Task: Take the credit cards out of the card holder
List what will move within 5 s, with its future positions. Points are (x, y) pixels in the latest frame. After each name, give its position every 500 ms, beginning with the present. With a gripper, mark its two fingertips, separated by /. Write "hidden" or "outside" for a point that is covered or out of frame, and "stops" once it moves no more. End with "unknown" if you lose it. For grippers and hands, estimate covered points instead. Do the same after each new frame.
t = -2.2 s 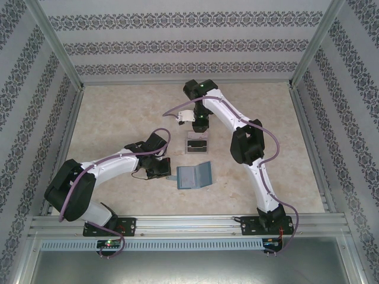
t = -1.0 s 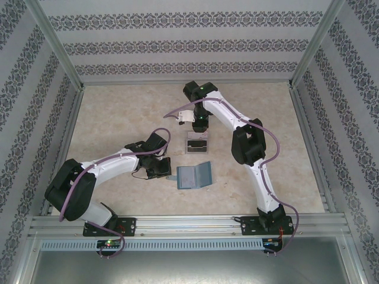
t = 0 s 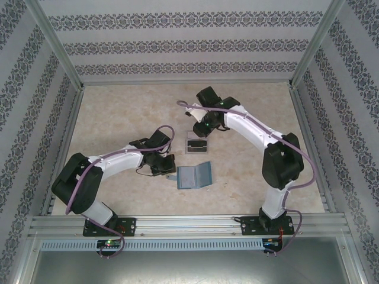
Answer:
robot's right gripper: (197, 132)/(200, 129) (190, 151)/(192, 150) (190, 160)/(192, 161) (184, 167)/(187, 167) (182, 173)/(186, 174) (182, 178)/(186, 178) (185, 177)/(193, 178) (188, 176)/(198, 176) (194, 177)/(204, 176) (200, 177)/(211, 176) (204, 178)/(216, 175)

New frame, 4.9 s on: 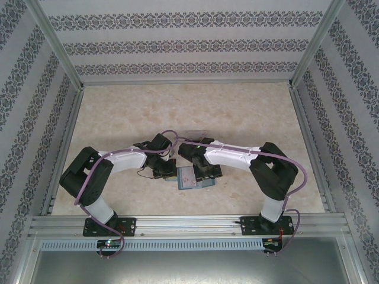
robot's left gripper: (176, 176)/(176, 176) (176, 176)/(176, 176) (177, 174)/(177, 174) (184, 176)/(184, 176) stops
robot's right gripper: (204, 178)/(216, 175) (206, 177)/(215, 175) (206, 175)/(214, 173) (204, 172)/(209, 171) (197, 173)/(199, 173) (191, 171)/(194, 171) (190, 173)/(194, 174) (190, 174)/(195, 175) (193, 174)/(195, 174) (193, 175)/(194, 176) (192, 174)/(198, 175)

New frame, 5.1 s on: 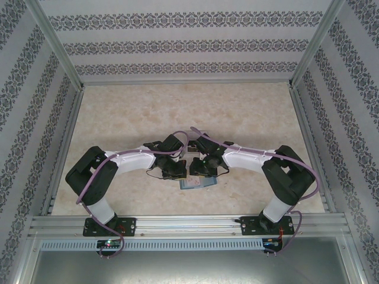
pink floral credit card: (193, 176) (194, 176) (194, 176) (195, 176) (194, 176) (194, 175) (198, 174) (203, 174) stops
robot's right gripper: (193, 174)/(199, 175) (195, 174)/(201, 175) (196, 174)/(201, 175) (196, 174)/(201, 175) (196, 173)/(199, 174) (196, 172)/(198, 173) (202, 172)/(203, 173) (206, 171)/(208, 171) (206, 171)/(209, 171) (205, 172)/(208, 172) (205, 172)/(206, 173)

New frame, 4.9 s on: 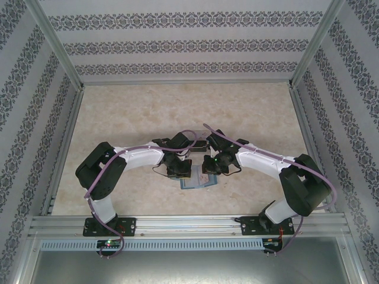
pink floral credit card: (204, 173) (205, 172) (205, 168) (205, 164) (205, 156) (201, 143) (199, 137) stops
robot's left gripper: (188, 177)/(188, 177) (188, 177)/(188, 177) (184, 174)/(184, 174) (178, 174)/(178, 174) (173, 175)/(173, 175) (170, 175)/(170, 175) (168, 172)/(168, 172) (166, 171)/(166, 171) stops
robot's right gripper: (204, 172)/(206, 172) (205, 170)/(206, 170) (204, 164)/(205, 164) (203, 162)/(203, 162) (205, 155)/(205, 155) (203, 140)/(203, 139) (199, 132)/(199, 131) (199, 133)/(199, 133) (199, 136)/(199, 136) (201, 137)/(201, 136) (203, 131)/(203, 129)

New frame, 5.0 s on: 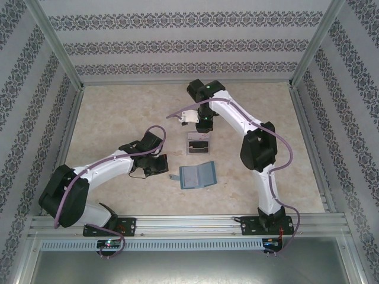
robot's left gripper: (166, 170)/(166, 170) (171, 167)/(171, 167) (179, 166)/(179, 166) (182, 171)/(182, 171) (180, 175)/(180, 175) stops
robot's right gripper: (203, 131)/(203, 129) (203, 136)/(204, 134) (206, 139)/(206, 139) (202, 146)/(203, 146) (198, 150)/(198, 150) (193, 156)/(194, 156) (188, 165)/(189, 166) (184, 174)/(187, 174) (184, 176)/(189, 177) (187, 177)/(194, 177) (192, 177)/(202, 176)

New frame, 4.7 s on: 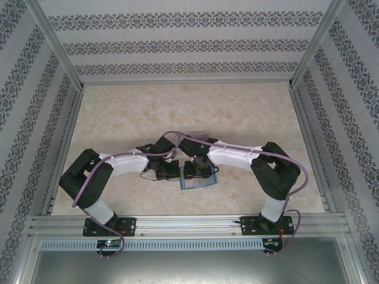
robot's left gripper: (178, 177)/(178, 177) (178, 177)/(178, 177) (178, 177)/(178, 177) (178, 177)/(178, 177) (178, 177)/(178, 177) (178, 177)/(178, 177) (180, 177)/(180, 177) (186, 177)/(186, 177) stops
robot's right gripper: (189, 178)/(198, 177) (195, 176)/(205, 174) (202, 175)/(208, 173) (205, 174)/(206, 174) (206, 174)/(208, 174) (213, 173)/(216, 172) (212, 170)/(216, 170) (198, 171)/(201, 172) (193, 173)/(196, 173) (193, 174)/(197, 175) (194, 175)/(199, 175)

